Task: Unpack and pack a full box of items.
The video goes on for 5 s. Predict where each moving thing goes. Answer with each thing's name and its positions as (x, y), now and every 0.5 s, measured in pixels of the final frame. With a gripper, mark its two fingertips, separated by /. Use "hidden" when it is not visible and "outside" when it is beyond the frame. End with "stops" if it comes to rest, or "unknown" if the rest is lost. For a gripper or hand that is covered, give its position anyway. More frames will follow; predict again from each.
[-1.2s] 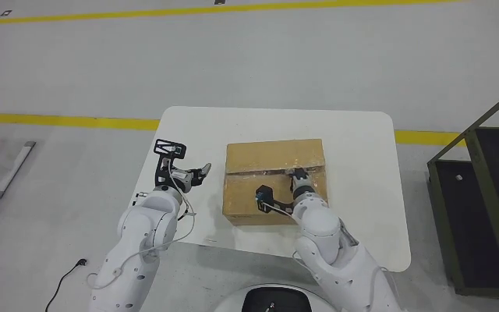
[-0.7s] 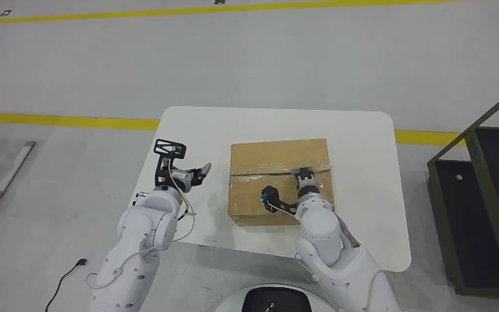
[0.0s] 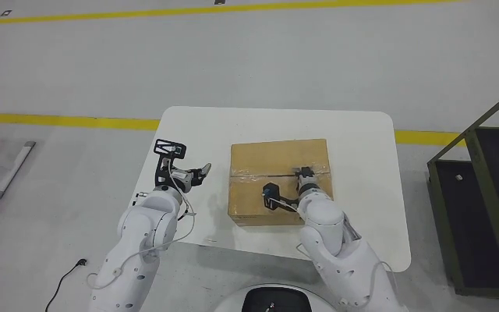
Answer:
robot's left gripper: (167, 157)/(212, 166) (167, 157)/(212, 166) (167, 157)/(212, 166) (167, 157)/(212, 166) (152, 157)/(200, 162) (152, 157)/(200, 162) (152, 157)/(200, 162) (152, 157)/(200, 162) (125, 158)/(176, 156) (120, 158)/(171, 156) (120, 158)/(171, 156)
robot's right gripper: (301, 177)/(301, 165) (312, 180)/(312, 160) (332, 188)/(336, 157) (302, 167)/(307, 151) (254, 162)/(254, 162) (266, 167)/(266, 167) (290, 167)/(290, 167) (300, 160)/(300, 160) (240, 164)/(240, 164) (257, 166)/(257, 166) (300, 169)/(300, 169)

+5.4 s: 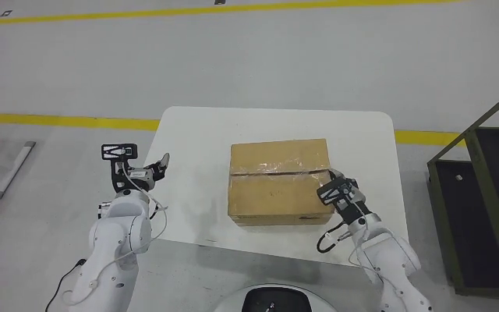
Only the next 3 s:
robot's left gripper: (120, 158)/(171, 156) (114, 157)/(166, 154) (114, 152)/(168, 154) (114, 152)/(168, 154) (114, 152)/(168, 154) (155, 153)/(204, 166) (157, 155)/(206, 169)
robot's right gripper: (327, 171)/(327, 171) (300, 164)/(300, 163) (249, 159)/(249, 159) (248, 168)/(249, 167) (278, 145)/(278, 144) (401, 160)/(401, 160) (406, 168)/(427, 168)

